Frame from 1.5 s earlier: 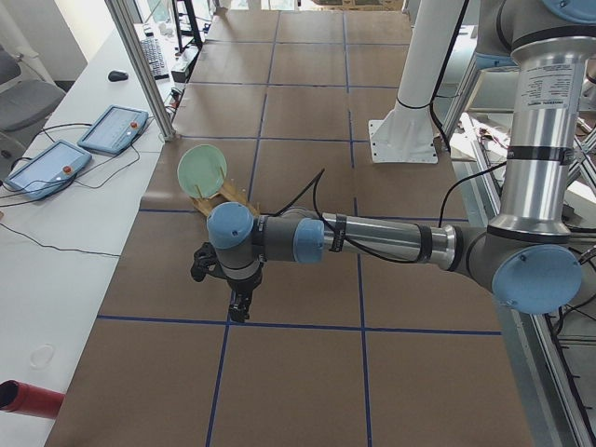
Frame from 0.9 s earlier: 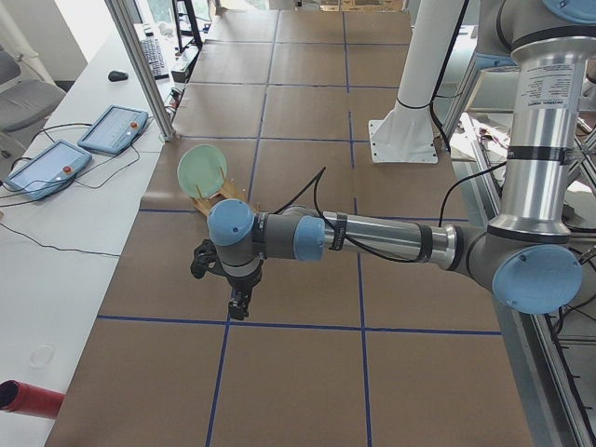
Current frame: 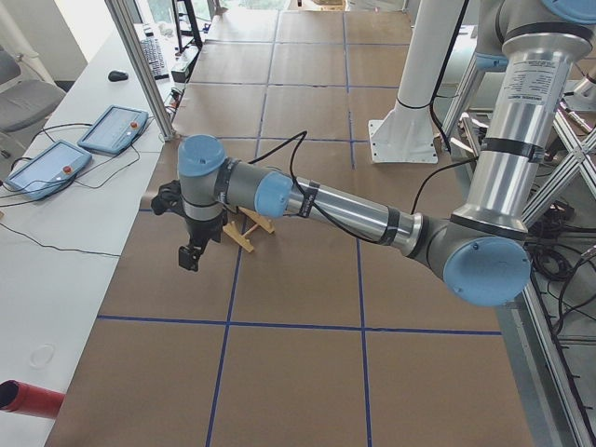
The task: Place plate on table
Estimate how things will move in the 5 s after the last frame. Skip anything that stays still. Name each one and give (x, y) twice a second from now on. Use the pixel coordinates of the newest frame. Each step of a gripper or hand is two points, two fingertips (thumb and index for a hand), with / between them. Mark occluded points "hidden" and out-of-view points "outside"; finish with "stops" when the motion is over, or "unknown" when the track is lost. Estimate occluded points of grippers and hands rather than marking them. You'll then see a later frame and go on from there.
black robot gripper: (183, 267)/(193, 270) (198, 232)/(206, 233) (212, 196)/(219, 196) (215, 179)/(222, 177) (211, 176)/(217, 173) (203, 177)/(209, 175) (194, 179)/(200, 177) (193, 177)/(198, 176) stops

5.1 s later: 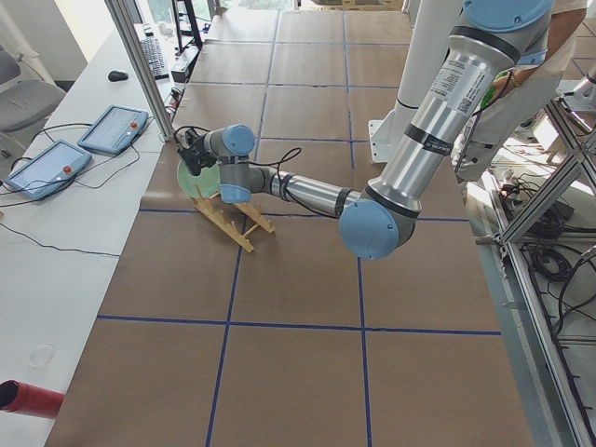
light green plate: (202, 170) (205, 151) (210, 134) (231, 139) (252, 145) (274, 157) (284, 164) (292, 171) stops
black robot gripper: (193, 174)/(197, 172) (196, 149)/(200, 147) (201, 127)/(204, 125) (222, 125)/(226, 123) (243, 126)/(247, 124) (265, 137)/(267, 134) (276, 142)/(279, 140) (287, 148)/(289, 145) (276, 150)/(279, 147) (257, 151)/(259, 149) (249, 222)/(255, 222)
human hand on the right: outside outside outside outside (496, 85)/(494, 97) (493, 94)/(490, 107) (492, 100)/(489, 112) (490, 106)/(487, 117) (491, 110)/(488, 120) (492, 112)/(489, 123) outside

